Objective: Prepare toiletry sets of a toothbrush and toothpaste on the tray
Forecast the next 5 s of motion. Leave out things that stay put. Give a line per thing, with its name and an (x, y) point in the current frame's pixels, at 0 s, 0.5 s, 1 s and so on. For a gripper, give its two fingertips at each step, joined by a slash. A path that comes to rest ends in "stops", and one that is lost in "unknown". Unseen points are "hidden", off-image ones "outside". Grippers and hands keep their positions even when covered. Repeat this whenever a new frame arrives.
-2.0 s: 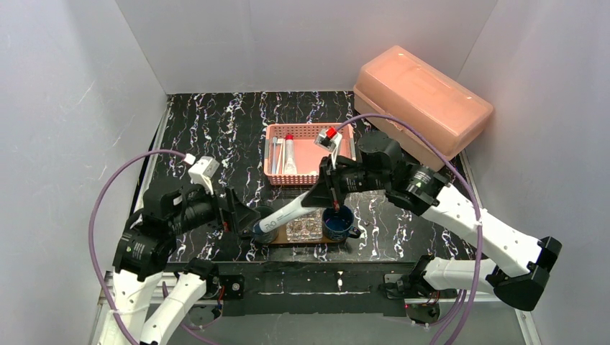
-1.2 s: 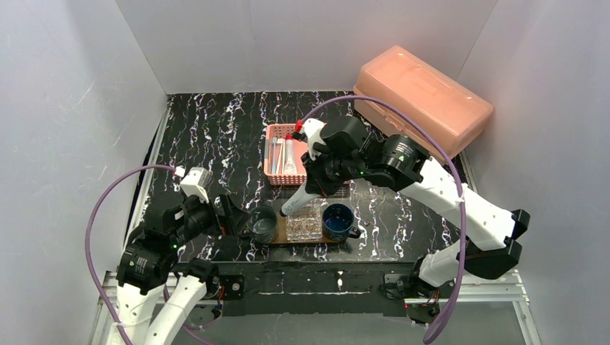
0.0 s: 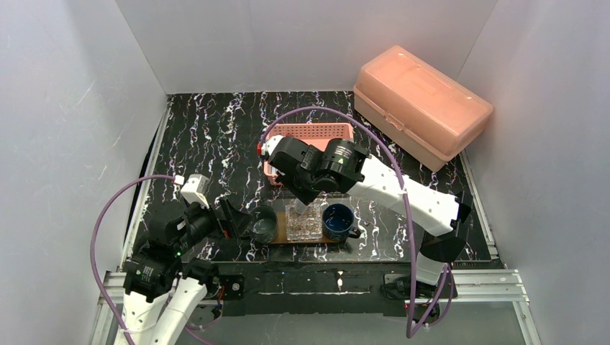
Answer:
robot's right gripper: (302, 193)/(302, 193) (300, 198)/(300, 198) (296, 202)/(296, 202) (295, 206)/(295, 206) (290, 208)/(296, 201) (280, 192)/(292, 180) (287, 155)/(302, 146) (287, 156)/(303, 150) (286, 157)/(302, 154) (284, 160)/(298, 158) (289, 158)/(292, 158)

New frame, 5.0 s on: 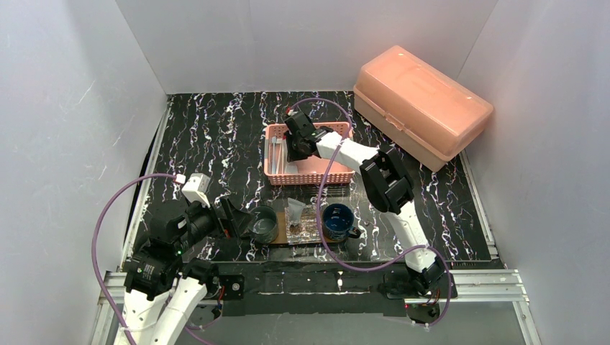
white toothpaste tube with red cap: (292, 155) (298, 145) (304, 138) (302, 154) (301, 171) (299, 188) (289, 205) (281, 221) hidden hidden hidden
robot's left gripper: (231, 210)/(253, 216) (231, 210)/(254, 216) (231, 210)/(254, 216) (235, 211)/(257, 216) (248, 208)/(266, 211) (257, 205)/(271, 206) (261, 210)/(273, 208) (262, 216)/(272, 215) (262, 221)/(270, 221) stops
robot's right gripper: (289, 158)/(292, 158) (296, 157)/(300, 156) (306, 136)/(310, 135) (315, 136)/(319, 134) (306, 171)/(309, 167) (305, 199)/(307, 194) (297, 216)/(298, 210) (287, 228)/(287, 222) (284, 227)/(285, 221) (283, 227)/(283, 221) (279, 230)/(282, 210)

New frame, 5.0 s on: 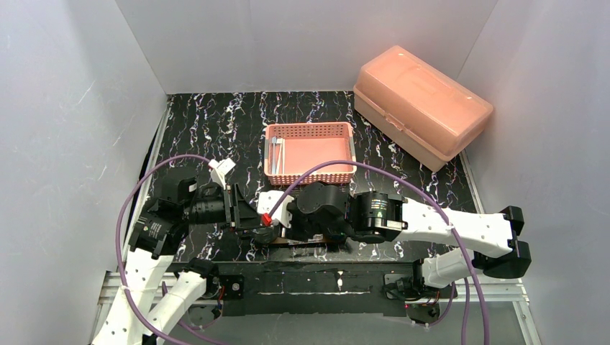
white toothpaste tube with red cap: hidden (278, 220) (277, 216) (277, 206) (278, 196) (279, 188) (280, 186) (280, 189) (280, 189) (282, 194) (283, 195)
robot's left gripper: (265, 224)/(268, 223) (262, 219)/(266, 219) (260, 216)/(263, 216) (258, 208)/(261, 209) (259, 201)/(261, 202) (263, 194)/(264, 194) (263, 193)/(264, 194) (263, 196)/(264, 197) (263, 197)/(264, 199) (263, 201)/(267, 205) (256, 203)/(265, 210)
robot's right gripper: (280, 230)/(282, 213) (283, 217)/(291, 193) (302, 179)/(316, 165) (304, 188)/(312, 179) (306, 190)/(305, 182) (302, 187)/(301, 182) (299, 186)/(298, 183) (299, 185)/(298, 182) (298, 184)/(298, 184) stops

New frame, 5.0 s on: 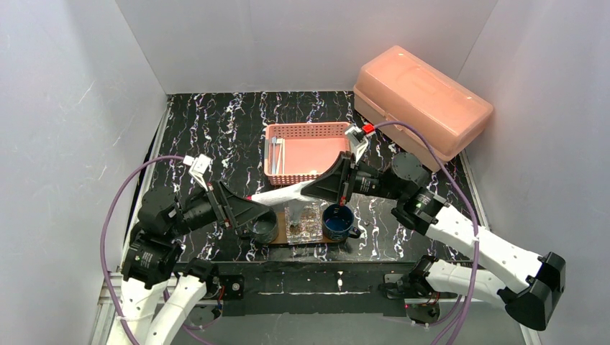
white toothpaste tube with red cap: (283, 195) (291, 199) (318, 214) (321, 213) (320, 209) (316, 206) (313, 206) (310, 208) (309, 211) stops
robot's left gripper: (258, 204)/(267, 210) (241, 206)/(258, 216) (233, 210)/(254, 218) (233, 213)/(255, 220) stops
robot's right gripper: (301, 188)/(301, 188) (311, 189)/(311, 189) (329, 206)/(329, 206) (330, 207)/(330, 207) (326, 199)/(326, 199) (318, 196)/(318, 196) (317, 199)/(317, 199) (315, 203)/(315, 203) (312, 205)/(312, 205) (310, 207)/(310, 207) (308, 209)/(311, 205)

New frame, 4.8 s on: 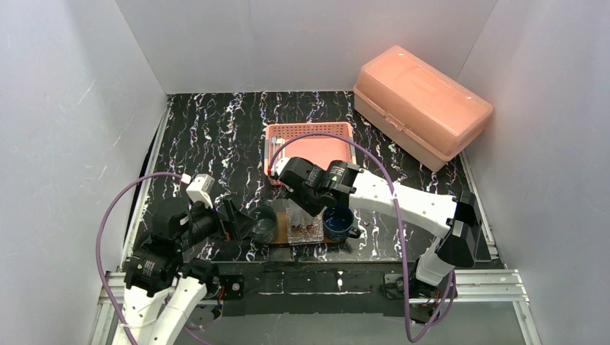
pale grey toothbrush: (275, 155) (275, 155) (275, 155) (275, 155) (275, 155) (275, 155) (275, 155) (275, 155) (279, 153) (285, 149) (292, 144)
robot's right gripper: (309, 208)/(311, 206) (305, 206)/(310, 199) (301, 188)/(310, 179) (289, 169)/(302, 158) (282, 162)/(297, 154) (280, 161)/(294, 156) (279, 159)/(291, 156) (281, 164)/(289, 161) (284, 164)/(288, 163) (287, 162)/(288, 162) (292, 160)/(293, 160)

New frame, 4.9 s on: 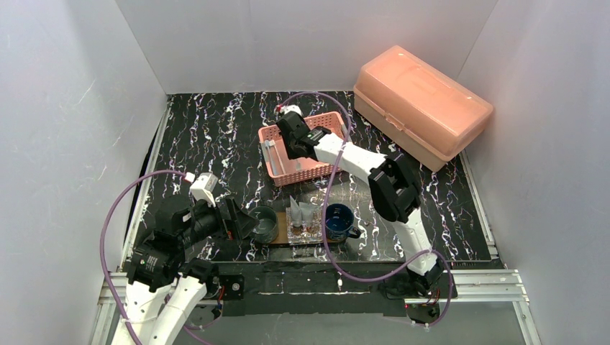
pale grey toothbrush: (291, 145) (297, 133) (300, 128) (300, 149) (295, 184) (295, 210) (286, 224) stops
robot's left gripper: (237, 216)/(258, 222) (237, 216)/(259, 222) (239, 216)/(260, 222) (243, 217)/(263, 222) (250, 208)/(264, 210) (255, 210)/(266, 207) (263, 218)/(269, 215) (265, 222)/(269, 221) (264, 225)/(268, 225) stops
robot's right gripper: (294, 151)/(295, 151) (299, 138)/(299, 138) (302, 127)/(303, 127) (307, 154)/(308, 153) (302, 190)/(303, 189) (308, 213)/(309, 212) (296, 226)/(296, 226) (292, 227)/(293, 226) stops

